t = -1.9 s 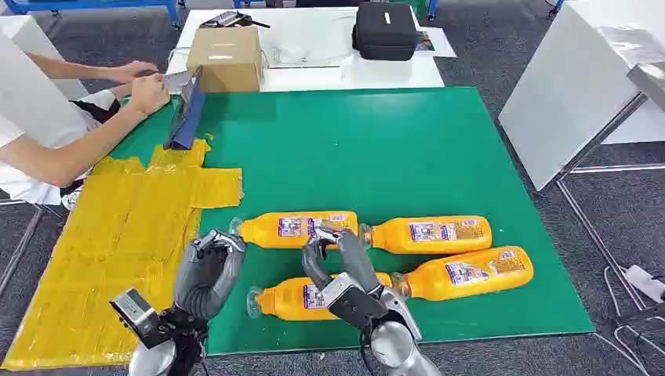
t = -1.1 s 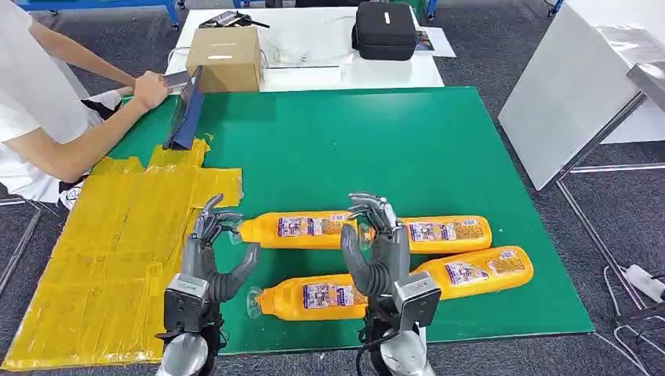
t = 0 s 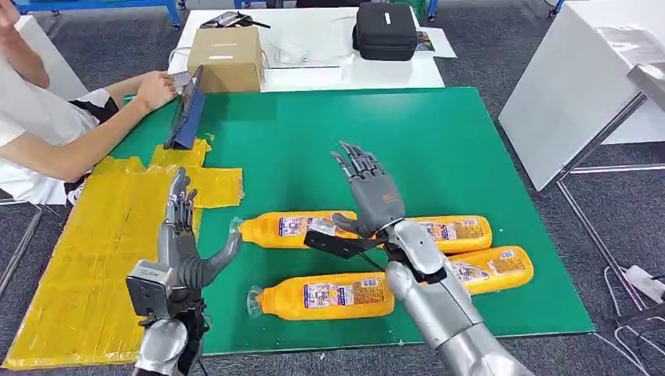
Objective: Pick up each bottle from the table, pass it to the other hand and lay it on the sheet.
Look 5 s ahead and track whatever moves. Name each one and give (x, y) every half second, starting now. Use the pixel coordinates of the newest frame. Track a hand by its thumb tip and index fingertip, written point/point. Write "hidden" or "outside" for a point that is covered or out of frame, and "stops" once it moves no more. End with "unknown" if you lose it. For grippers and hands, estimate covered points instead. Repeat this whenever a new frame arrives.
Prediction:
orange detergent bottle: (296, 230) (296, 230) (296, 230) (297, 229) (298, 228) (305, 211) (323, 181) (333, 160) (300, 169) (256, 186) (216, 201)
left robot hand: (237, 234)/(194, 191) (237, 218)/(194, 176) (243, 213)/(203, 171) (249, 210)/(211, 170) (252, 211)/(214, 171) (252, 217)/(213, 178) (252, 222)/(214, 182) (250, 227)/(213, 185) (251, 226)/(215, 182) (252, 223)/(217, 178) (253, 219)/(220, 175)
right robot hand: (334, 217)/(332, 154) (324, 231)/(313, 187) (326, 237)/(319, 196) (330, 241)/(329, 205) (334, 244)/(334, 208) (342, 237)/(344, 198) (357, 221)/(366, 180) (363, 215)/(378, 172) (339, 223)/(352, 175) (308, 234)/(318, 181) (281, 243)/(285, 187)
human hand on the left: (146, 80)/(162, 74) (146, 80)/(162, 74) (146, 80)/(162, 74) (146, 80)/(162, 74) (146, 80)/(162, 74) (144, 80)/(159, 74) (143, 80)/(158, 74) (144, 80)/(160, 74) (141, 82)/(157, 74) (137, 84)/(151, 74) (132, 86)/(144, 75)

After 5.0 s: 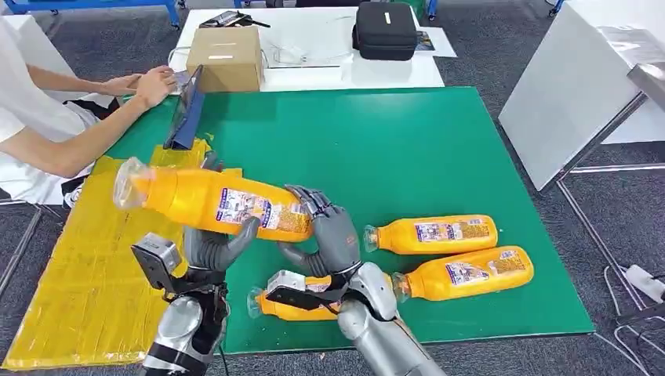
orange detergent bottle: (216, 201) (203, 201) (194, 179) (223, 128) (161, 179) (143, 219) (162, 224) (174, 224) (179, 203) (198, 84) (217, 72)
left robot hand: (253, 219)/(220, 175) (245, 215)/(226, 175) (242, 189)/(211, 156) (234, 158)/(203, 112) (168, 199)/(154, 157) (154, 235)/(144, 195) (172, 242)/(160, 192) (206, 238)/(186, 192) (219, 244)/(179, 188) (237, 247)/(198, 186) (245, 241)/(207, 182)
right robot hand: (281, 243)/(285, 187) (269, 244)/(276, 188) (268, 248)/(286, 178) (299, 216)/(372, 139) (344, 223)/(470, 152) (361, 212)/(485, 148) (355, 197)/(456, 132) (354, 199)/(416, 131) (368, 222)/(375, 155) (376, 235)/(381, 184) (395, 242)/(394, 196)
human hand on the right: (160, 70)/(171, 71) (162, 72)/(176, 74) (155, 72)/(166, 72) (160, 72)/(173, 75) (159, 72)/(171, 75) (158, 71)/(170, 73) (157, 74)/(171, 78) (145, 104)/(157, 111) (161, 188)/(165, 210) (195, 96)/(231, 106) (211, 79)/(242, 84)
human hand on the left: (132, 86)/(144, 75) (132, 85)/(144, 74) (131, 86)/(146, 75) (131, 84)/(143, 74) (131, 84)/(143, 74) (131, 85)/(144, 75) (133, 85)/(149, 75) (136, 84)/(162, 75) (138, 90)/(161, 75) (139, 91)/(152, 77) (136, 88)/(159, 75)

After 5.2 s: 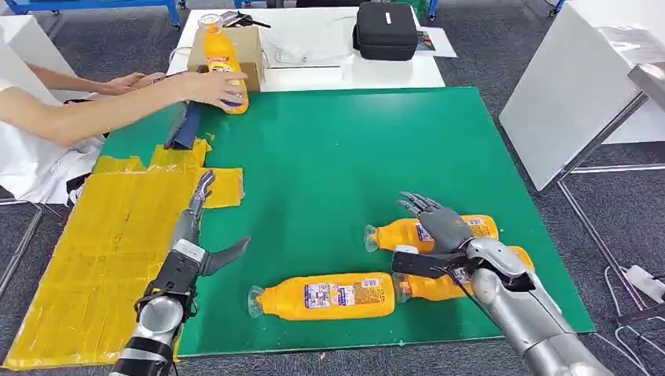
orange detergent bottle: (434, 235) (436, 232) (437, 228) (433, 221) (420, 207) (402, 185) (371, 177) (298, 198) (283, 204) (258, 209) (249, 193)
left robot hand: (248, 239)/(210, 181) (257, 240)/(221, 183) (262, 240)/(229, 184) (267, 242)/(236, 186) (270, 244)/(240, 187) (280, 248)/(253, 188) (296, 257)/(275, 190) (298, 260)/(275, 194) (297, 256)/(271, 188) (295, 243)/(271, 177) (281, 225)/(259, 171)
right robot hand: (403, 245)/(399, 201) (428, 245)/(428, 200) (442, 244)/(443, 202) (447, 241)/(450, 205) (437, 233)/(443, 195) (410, 222)/(430, 178) (360, 221)/(399, 177) (299, 242)/(323, 188) (284, 250)/(308, 195) (272, 261)/(285, 197) (275, 255)/(295, 185)
human hand on the right: (217, 73)/(246, 76) (152, 59)/(162, 62) (156, 69)/(167, 72) (156, 71)/(167, 74) (156, 72)/(167, 76) (155, 73)/(166, 77) (153, 72)/(165, 76) (155, 72)/(166, 76) (155, 73)/(167, 77) (157, 72)/(168, 76) (163, 72)/(176, 76)
human hand on the left: (135, 86)/(162, 75) (131, 85)/(146, 76) (132, 85)/(146, 74) (132, 85)/(146, 74) (132, 85)/(146, 74) (132, 84)/(146, 74) (132, 85)/(147, 75) (136, 85)/(151, 76) (137, 84)/(153, 75) (138, 84)/(154, 75) (142, 82)/(159, 74)

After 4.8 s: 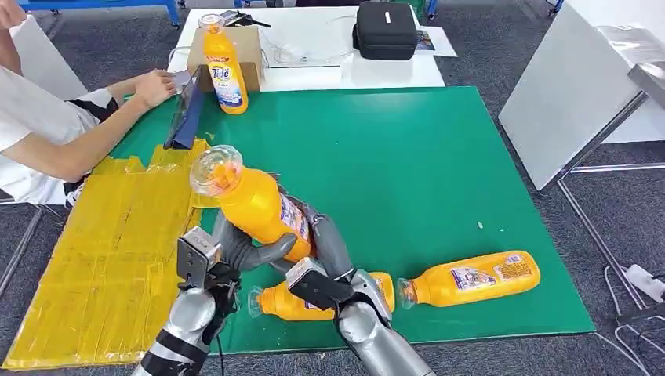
orange detergent bottle: (257, 206) (238, 174) (220, 142) (141, 194) (136, 225) (156, 222) (171, 219) (181, 217) stops
orange detergent bottle: (324, 297) (324, 297) (324, 297) (324, 297) (324, 297) (325, 296) (325, 295) (325, 295) (325, 295) (327, 293) (333, 285)
left robot hand: (293, 238)/(274, 182) (262, 205)/(237, 155) (231, 171)/(199, 129) (159, 208)/(146, 167) (158, 237)/(150, 195) (175, 237)/(161, 192) (191, 237)/(168, 189) (208, 235)/(168, 186) (207, 232)/(163, 183) (208, 233)/(163, 184) (208, 237)/(161, 192)
right robot hand: (269, 260)/(282, 194) (283, 248)/(316, 172) (297, 236)/(351, 150) (292, 240)/(347, 144) (286, 244)/(323, 148) (286, 245)/(309, 156) (293, 264)/(295, 185) (308, 307)/(279, 244) (312, 314)/(279, 258) (322, 315)/(287, 260) (355, 307)/(328, 252)
human hand on the right: (161, 72)/(173, 76) (165, 73)/(180, 75) (168, 75)/(188, 75) (164, 74)/(178, 75) (161, 73)/(173, 77) (164, 74)/(180, 78) (166, 74)/(182, 77) (164, 74)/(179, 76) (163, 73)/(177, 76) (160, 82)/(175, 87) (152, 135)/(172, 146)
human hand on the left: (141, 82)/(158, 74) (142, 82)/(160, 74) (143, 81)/(161, 74) (143, 81)/(161, 74) (143, 81)/(161, 74) (142, 84)/(159, 75) (139, 86)/(154, 76) (132, 87)/(144, 77) (131, 87)/(143, 76) (132, 86)/(146, 76) (135, 87)/(156, 75)

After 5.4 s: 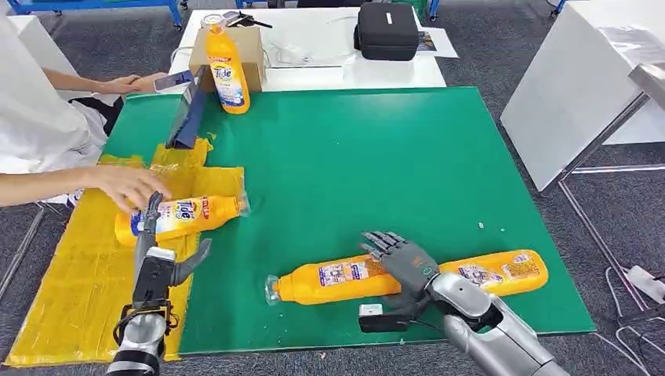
orange detergent bottle: (181, 217) (170, 162) (199, 107) (224, 89) stops
orange detergent bottle: (339, 278) (339, 275) (321, 269) (308, 262) (312, 240) (348, 189) (301, 203) (272, 211) (270, 214) (270, 217) (266, 221)
left robot hand: (209, 241)/(160, 197) (214, 238)/(166, 194) (229, 227)/(183, 183) (241, 221)/(196, 176) (250, 235)/(211, 184) (261, 258)/(234, 193) (272, 246)/(239, 189) (272, 244)/(239, 187) (272, 245)/(241, 187) (274, 247)/(248, 185) (273, 250)/(254, 182)
right robot hand: (381, 300)/(362, 245) (380, 293)/(363, 239) (358, 288)/(335, 240) (342, 281)/(318, 240) (342, 268)/(330, 223) (363, 238)/(378, 186) (328, 253)/(346, 192) (298, 261)/(318, 198) (290, 265)/(309, 204) (292, 267)/(306, 208) (291, 269)/(303, 210)
human hand on the right: (146, 177)/(169, 194) (145, 156)/(171, 186) (181, 105)/(216, 124) (187, 78)/(211, 83) (157, 71)/(172, 70) (163, 75)/(178, 78) stops
human hand on the left: (137, 87)/(165, 75) (137, 87)/(166, 75) (135, 88)/(163, 75) (128, 89)/(155, 77) (126, 88)/(150, 76) (134, 86)/(161, 74) (133, 86)/(157, 74) (130, 86)/(153, 74) (134, 84)/(156, 74) stops

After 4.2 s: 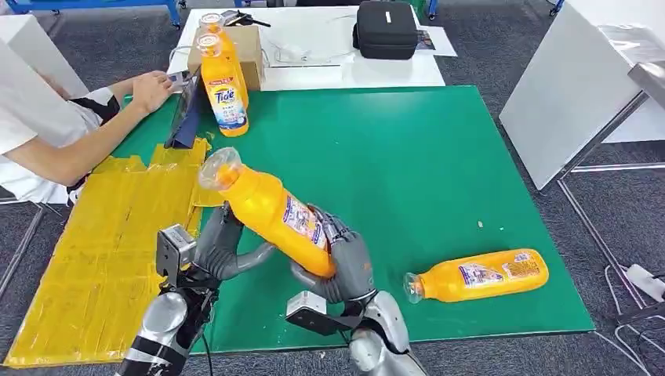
orange detergent bottle: (273, 215) (269, 219) (264, 222) (251, 227) (250, 232) (245, 221) (222, 183) (190, 169) (184, 200) (180, 214) (183, 216)
left robot hand: (274, 245)/(244, 187) (273, 248)/(250, 184) (272, 251)/(257, 181) (268, 250)/(259, 190) (267, 251)/(266, 204) (264, 238)/(246, 195) (244, 198)/(209, 158) (212, 184)/(194, 137) (210, 214)/(212, 174) (208, 228)/(215, 191) (231, 230)/(211, 175)
right robot hand: (292, 266)/(309, 207) (291, 268)/(305, 209) (291, 270)/(301, 211) (279, 271)/(286, 214) (277, 274)/(283, 218) (282, 289)/(295, 222) (295, 285)/(329, 206) (322, 265)/(376, 187) (346, 252)/(410, 180) (352, 251)/(419, 178) (344, 259)/(380, 183)

